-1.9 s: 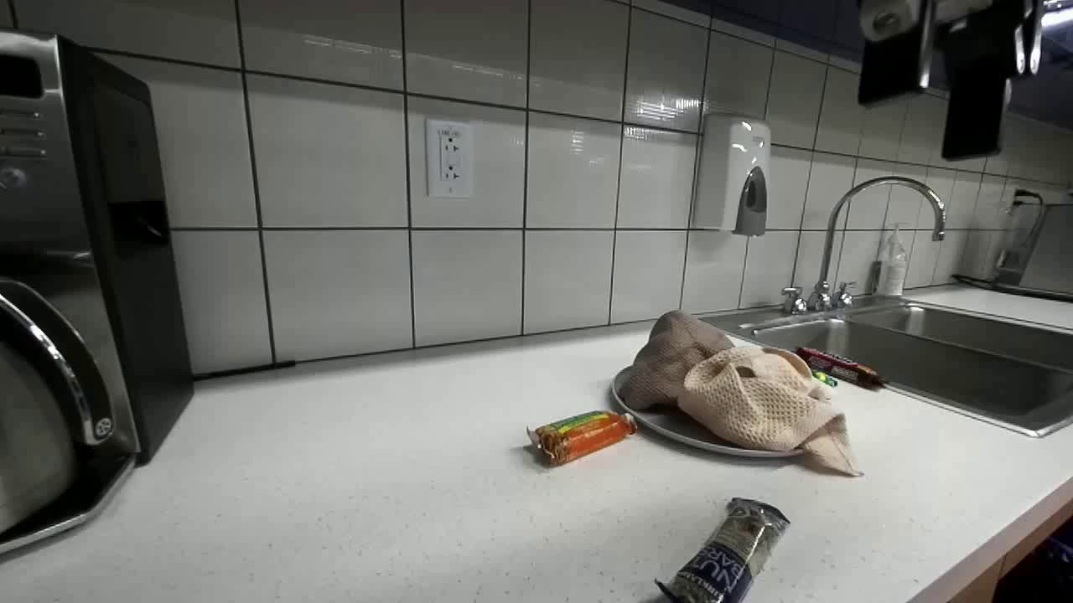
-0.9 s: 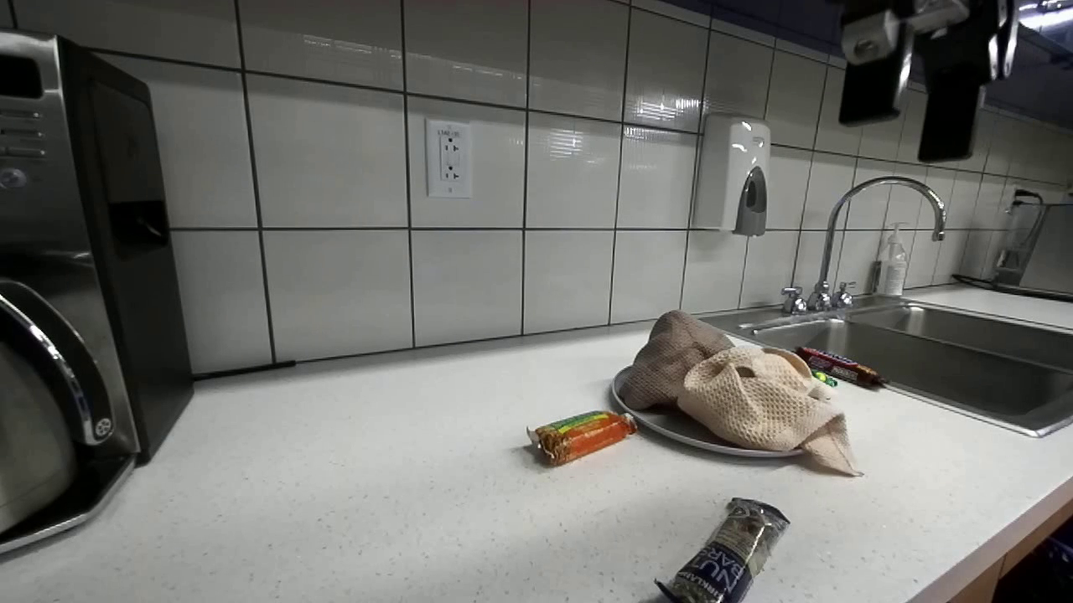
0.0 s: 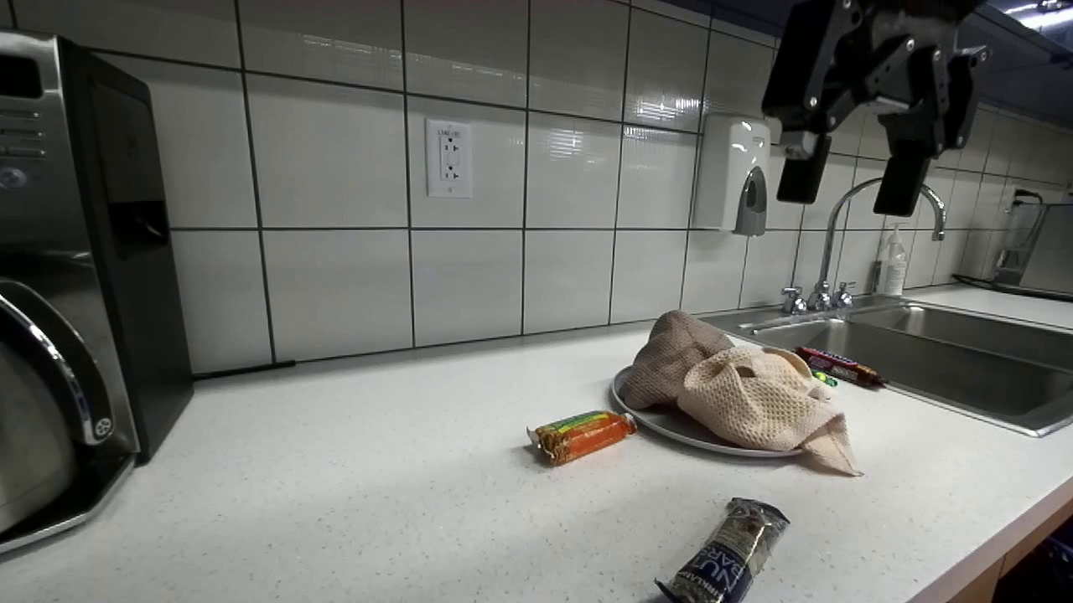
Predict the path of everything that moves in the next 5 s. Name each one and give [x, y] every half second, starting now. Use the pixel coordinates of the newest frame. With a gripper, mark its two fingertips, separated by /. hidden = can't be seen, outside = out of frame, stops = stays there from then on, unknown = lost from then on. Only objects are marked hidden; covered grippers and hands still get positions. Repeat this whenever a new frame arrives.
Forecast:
gripper: [882, 212]/[800, 202] [894, 234]/[811, 235] [902, 257]/[820, 264] [885, 281]/[809, 290] [859, 307]/[788, 318] [842, 339]/[776, 351] [817, 358]/[757, 373] [790, 372]/[732, 388] [774, 389]/[716, 405] [759, 404]/[728, 411] [749, 390]/[741, 391]

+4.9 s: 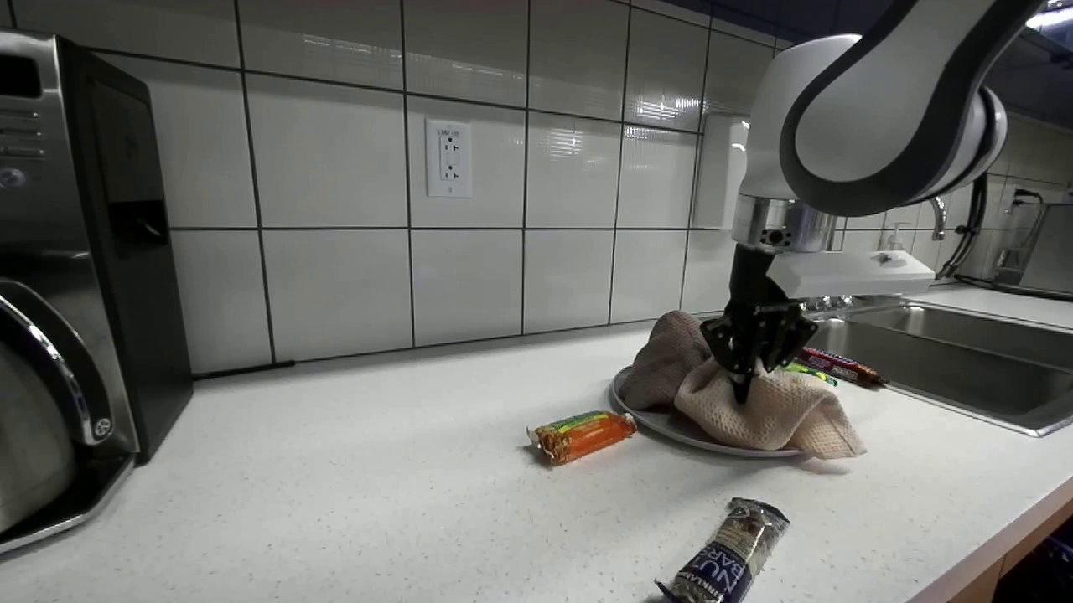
cream waffle towel: [763, 407] [751, 377] [739, 346] [715, 319] [635, 310] [534, 327] [440, 359] [379, 387] [343, 423] [347, 473] [338, 492]
gripper: [749, 398]/[740, 400] [764, 364]/[755, 365] [762, 311]/[753, 312] [705, 281]/[695, 282] [628, 264]/[617, 266] [529, 278]/[516, 280] [417, 321]/[402, 324] [334, 344]/[316, 347] [367, 372]/[352, 376] [400, 398]/[365, 410] [431, 371]/[335, 398]

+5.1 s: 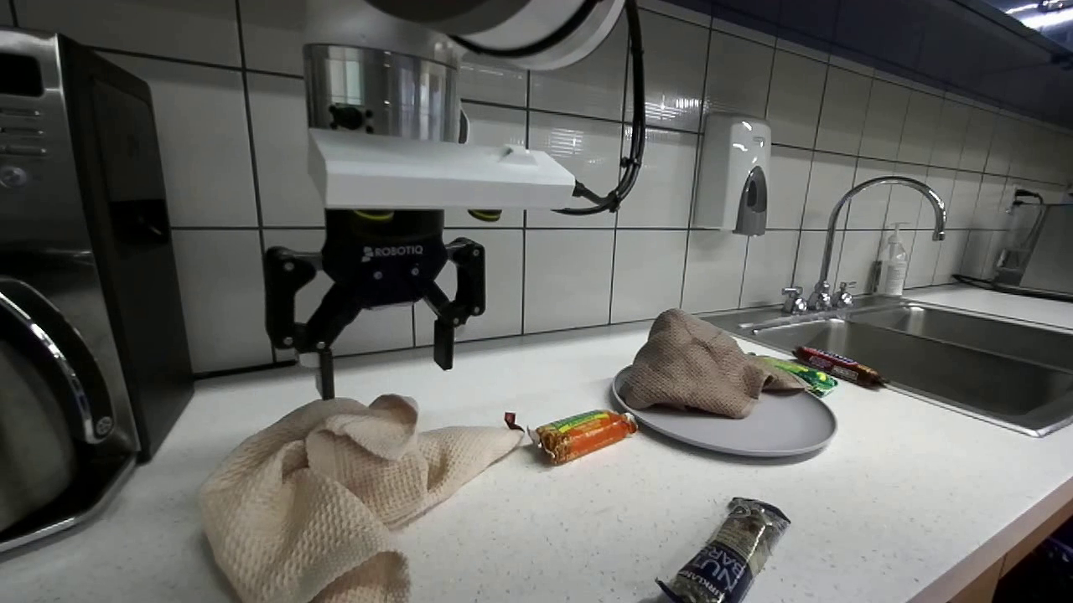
gripper: [435, 365]/[333, 393] [475, 325]/[375, 346] [559, 300]/[470, 315] [657, 289]/[580, 300] [737, 279]/[671, 287] [773, 278]/[711, 285] [784, 293]/[725, 300] [767, 309]/[711, 316] [743, 326]/[689, 334] [722, 342]/[670, 351] [713, 356]/[662, 366]

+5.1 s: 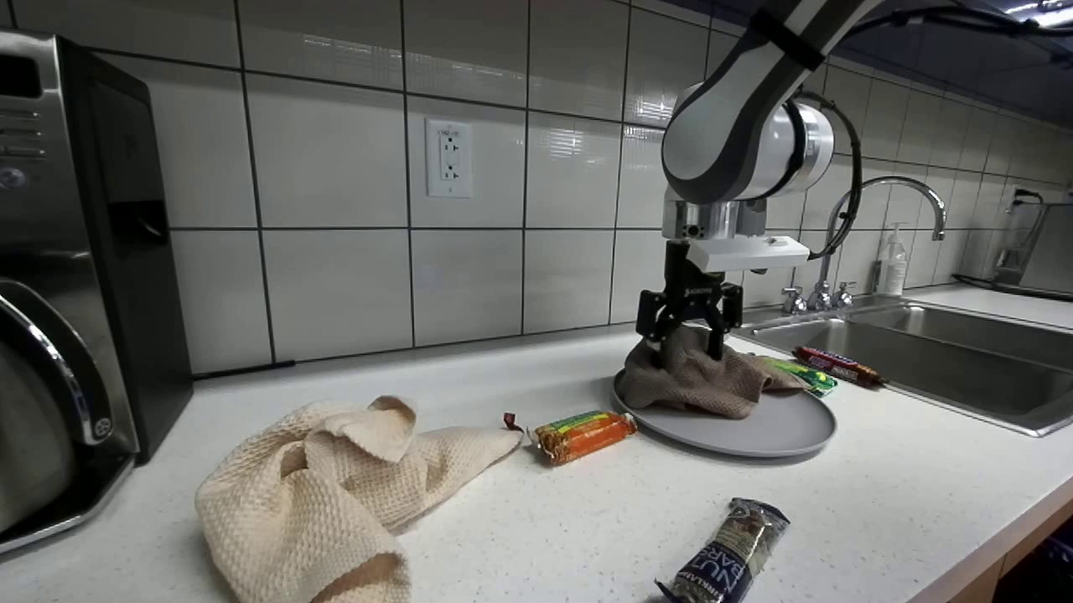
brown waffle towel: [701, 373] [703, 377] [706, 377] [700, 368] [688, 357] [666, 347] [633, 338] [599, 331] [557, 329] [500, 345] [448, 373]
gripper: [712, 358]/[661, 367] [694, 373]/[672, 377] [684, 374]/[681, 375] [685, 355]/[682, 355] [685, 331]/[681, 332] [662, 316]/[659, 317] [629, 308]/[626, 309] [596, 298]/[592, 299] [557, 291]/[554, 292] [504, 300]/[500, 302] [447, 309]/[442, 311]

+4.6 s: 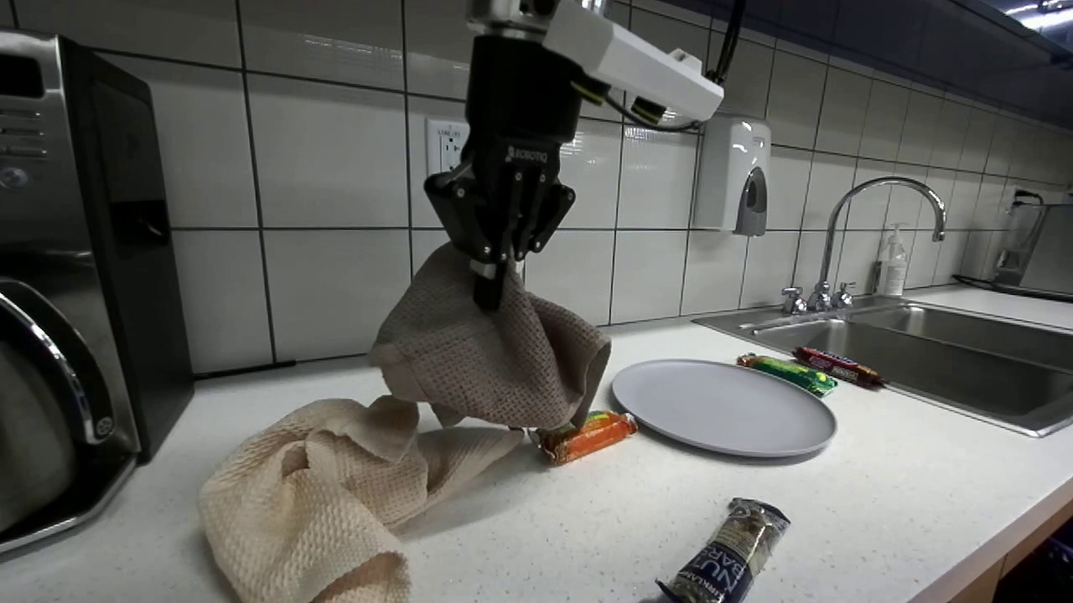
brown waffle towel: [488, 348] [438, 379] [389, 410] [368, 437] [366, 462] [365, 476] stops
gripper: [492, 302]/[488, 304] [438, 313]/[433, 315] [391, 346]/[385, 348] [387, 365]/[354, 378] [421, 330]/[335, 359] [453, 315]/[366, 342] [501, 310]/[421, 335] [555, 314]/[481, 337] [584, 322]/[506, 343] [608, 327]/[520, 341] [617, 334]/[521, 339]

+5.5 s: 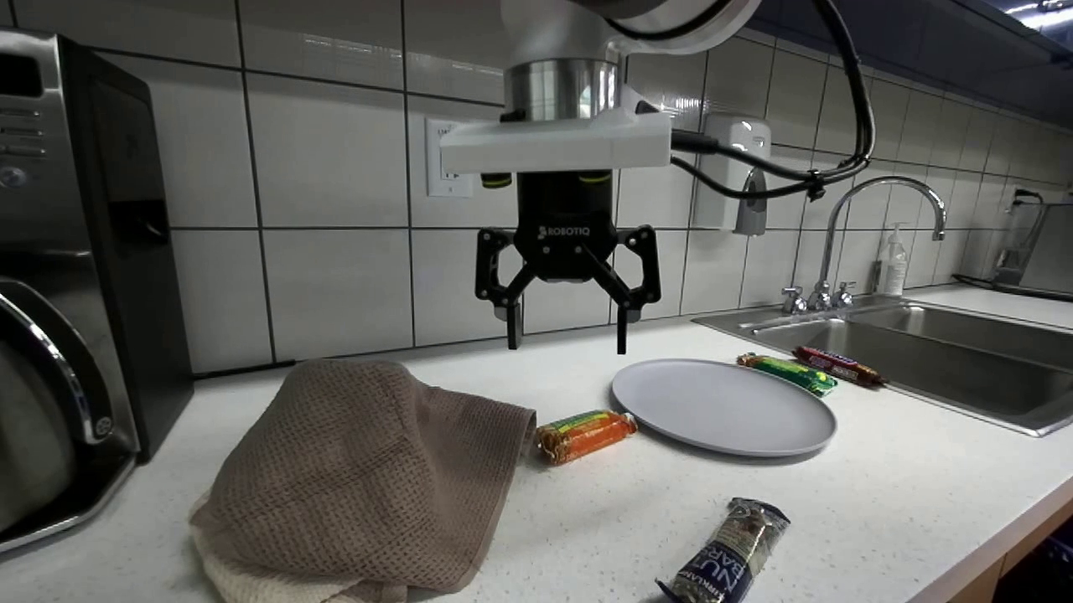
orange snack bar: [582, 435] [582, 435] [582, 435] [582, 435] [582, 435] [582, 435] [582, 435] [579, 435] [568, 412] [565, 381] [585, 365]
gripper: [616, 349]/[518, 347] [619, 372]/[527, 365] [613, 386]/[532, 376] [606, 405]/[532, 389] [609, 424]/[539, 406] [613, 434]/[544, 415] [611, 441]/[549, 423] [593, 446]/[564, 437] [582, 428]/[552, 418] [575, 392]/[546, 382] [600, 378]/[570, 369]

